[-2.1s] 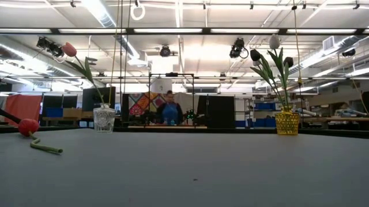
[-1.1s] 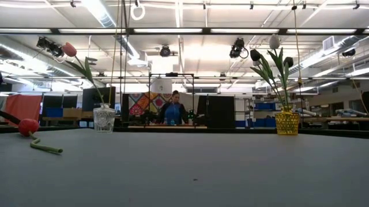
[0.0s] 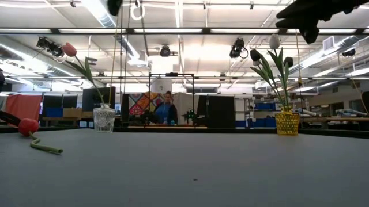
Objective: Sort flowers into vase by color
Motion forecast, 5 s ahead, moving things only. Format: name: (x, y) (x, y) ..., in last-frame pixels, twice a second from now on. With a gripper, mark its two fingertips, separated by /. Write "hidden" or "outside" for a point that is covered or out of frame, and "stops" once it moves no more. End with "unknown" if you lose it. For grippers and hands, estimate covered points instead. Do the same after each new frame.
red tulip with leafy stem: hidden (152, 26) (147, 31) (140, 38) (132, 43) (121, 49) (112, 56) (113, 74) (115, 80) (117, 83) (118, 86)
robot's left gripper: outside (157, 7)/(157, 6) (154, 12)/(154, 11) (144, 56)/(144, 56) (130, 57)/(130, 56) (116, 56)/(116, 56) (113, 60)/(113, 60) (115, 68)/(116, 67) (110, 61)/(114, 58) (94, 44)/(98, 38) (84, 57)/(88, 50)

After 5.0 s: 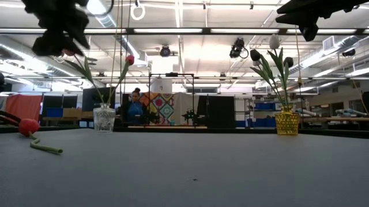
red tulip with bent stem: (35, 136) (35, 136) (37, 134) (49, 124) (60, 115) (83, 84) (103, 48) (109, 43) (115, 56) (114, 78) (116, 84)
robot's left gripper: (84, 57)/(88, 50) (54, 112)/(64, 108) (16, 126)/(30, 123) (22, 136)/(35, 135) (41, 139)/(42, 139) (96, 83)/(96, 83) (113, 23)/(113, 23) (115, 23)/(115, 23) (120, 39)/(120, 39) (115, 52)/(118, 52) (98, 57)/(106, 55)

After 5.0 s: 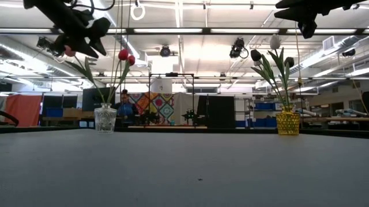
robot's left gripper: (98, 57)/(106, 55) (103, 46)/(106, 39) (80, 61)/(86, 54) (50, 82)/(61, 77) outside/(4, 95) (15, 110)/(34, 106) outside outside outside outside outside

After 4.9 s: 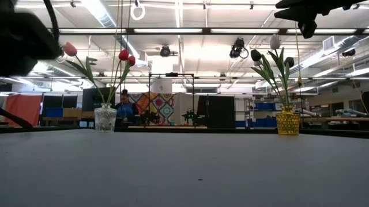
pink tulip: hidden hidden (6, 177) (5, 174) (3, 146) (3, 137) (2, 137) (29, 110) (63, 76) (97, 41) (91, 34)
robot's left gripper: outside outside outside outside outside outside outside outside (49, 88)/(49, 88) (103, 36)/(103, 36) (92, 16)/(92, 16)

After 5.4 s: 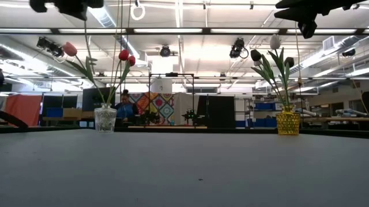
pink tulip: (86, 28) (112, 41) (114, 51) (116, 62) (116, 72) (117, 79) stops
robot's left gripper: (86, 18)/(86, 18) (112, 41)/(112, 41) (120, 55)/(120, 55) (114, 58)/(114, 58) (113, 66)/(114, 66) (107, 73)/(115, 71) (142, 21)/(144, 10) (148, 12)/(148, 2) (121, 6)/(120, 5) outside (75, 36)/(75, 36)

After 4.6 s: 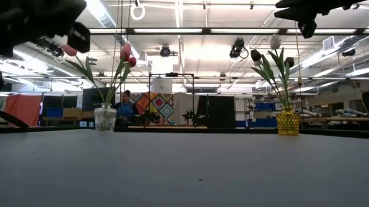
robot's left gripper: (85, 0)/outside (74, 51)/(74, 51) (67, 36)/(67, 36) (69, 45)/(68, 45) (73, 34)/(72, 34) (82, 54)/(82, 54) (76, 40)/(76, 40) (85, 46)/(84, 45) stops
robot's right gripper: (276, 8)/(274, 16) (276, 8)/(274, 16) (276, 7)/(274, 16) (276, 7)/(274, 16) (276, 7)/(274, 16) (276, 6)/(274, 15) (275, 5)/(274, 14) (275, 5)/(274, 14) (275, 5)/(274, 14) (279, 3)/(278, 12) (298, 7)/(292, 15)

